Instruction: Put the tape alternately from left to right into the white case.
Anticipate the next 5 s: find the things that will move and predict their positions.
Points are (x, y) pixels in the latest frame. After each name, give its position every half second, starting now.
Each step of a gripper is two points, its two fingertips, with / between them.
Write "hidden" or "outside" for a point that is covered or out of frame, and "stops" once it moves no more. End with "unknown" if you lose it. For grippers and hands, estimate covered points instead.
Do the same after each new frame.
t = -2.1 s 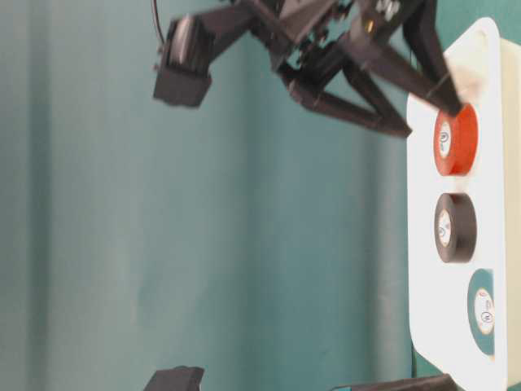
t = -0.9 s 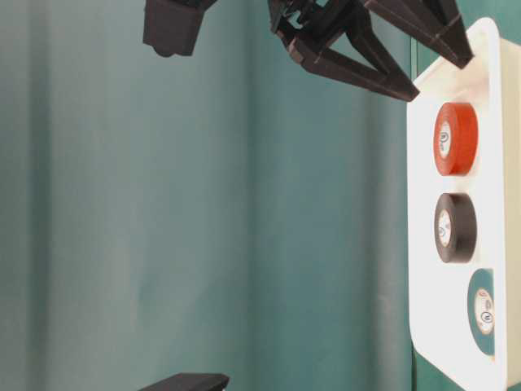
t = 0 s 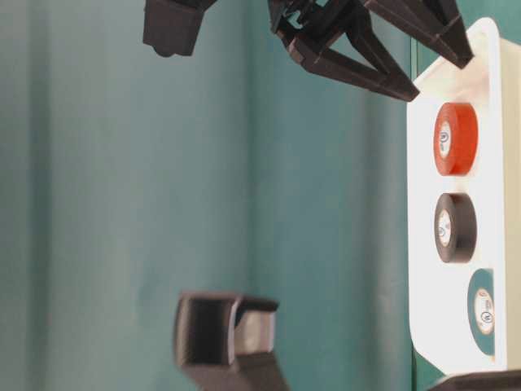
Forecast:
blue tape roll: hidden hidden hidden hidden hidden hidden hidden hidden (492, 256) (463, 238) (436, 221)
left gripper: outside outside outside outside outside outside outside outside (474, 256)/(493, 257) (443, 240)/(462, 241) (414, 226)/(432, 226)

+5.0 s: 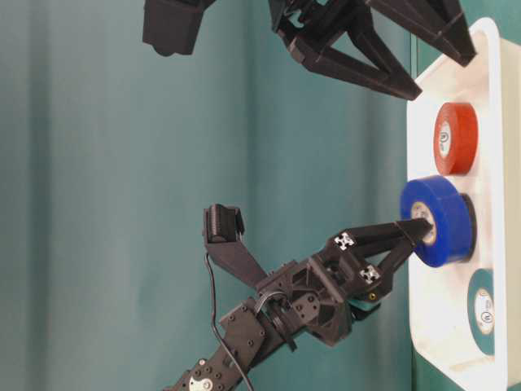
blue tape roll: (436, 221) (452, 218) (469, 215) (479, 213) stops
left gripper: (414, 226)/(432, 226) (414, 228)/(435, 228) (414, 230)/(439, 229) (419, 253)/(449, 254) (433, 289)/(467, 298) (439, 297)/(476, 314) (438, 296)/(475, 313) (438, 297)/(476, 313) (440, 298)/(477, 314) stops
right gripper: (418, 95)/(471, 61) (418, 95)/(471, 61) (419, 95)/(472, 60) (419, 95)/(472, 60) (419, 95)/(472, 60) (426, 73)/(480, 36) (437, 41)/(493, 0) outside outside outside outside

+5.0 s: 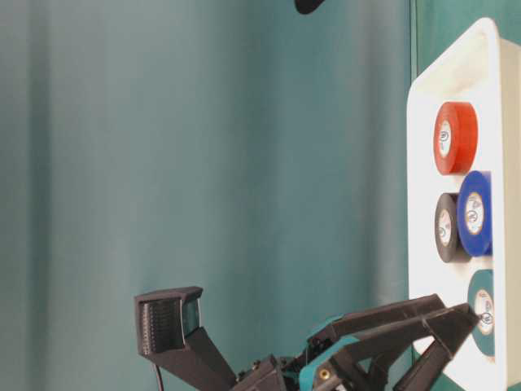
white tape roll: hidden hidden hidden (516, 7) (481, 42) (451, 86) (444, 111) (460, 122) (475, 125) (479, 123) (479, 123)
left gripper: (443, 300)/(479, 317) (447, 305)/(484, 323) (447, 305)/(484, 323) (447, 305)/(484, 323) (448, 305)/(485, 323) (450, 306)/(488, 325) stops
right gripper: outside outside outside (498, 16)/(519, 0) (448, 61)/(471, 45) (413, 105)/(435, 95) (410, 122)/(431, 118) (408, 124)/(442, 117) (407, 121)/(451, 112) (407, 100)/(451, 85) (403, 67)/(448, 43)

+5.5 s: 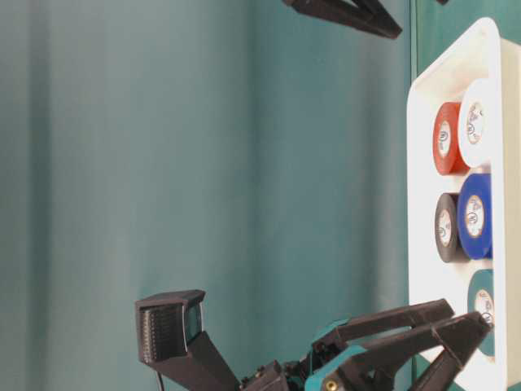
left gripper: (452, 307)/(491, 326) (477, 256)/(506, 279) (502, 204)/(519, 233) (519, 131)/(519, 164) outside outside outside outside outside outside (450, 210)/(489, 216)

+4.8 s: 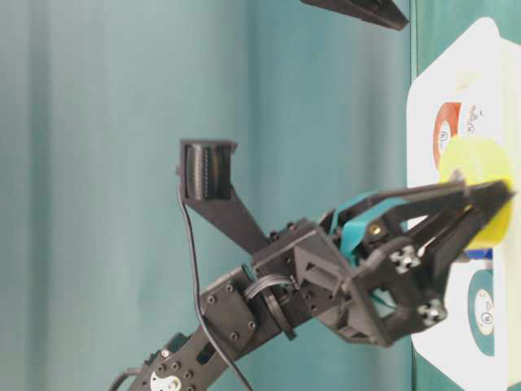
yellow tape roll: (475, 193) (438, 255) (423, 295) (434, 303) (456, 304) stops
left gripper: (472, 186)/(514, 192) (431, 248)/(466, 252) (417, 286)/(447, 289) (414, 292)/(444, 293) (420, 297)/(450, 297) (425, 307)/(458, 314) (432, 322)/(472, 343) (439, 336)/(487, 372) (430, 346)/(479, 382) (417, 355)/(465, 386) (404, 363)/(452, 389)
right gripper: (406, 26)/(453, 0) (406, 26)/(453, 0) (406, 26)/(453, 0) (406, 26)/(453, 0) (406, 26)/(453, 0) (406, 27)/(453, 0) (404, 28)/(452, 0) (403, 30)/(450, 0) (399, 23)/(447, 0) (394, 14)/(442, 0) (389, 6)/(438, 0)

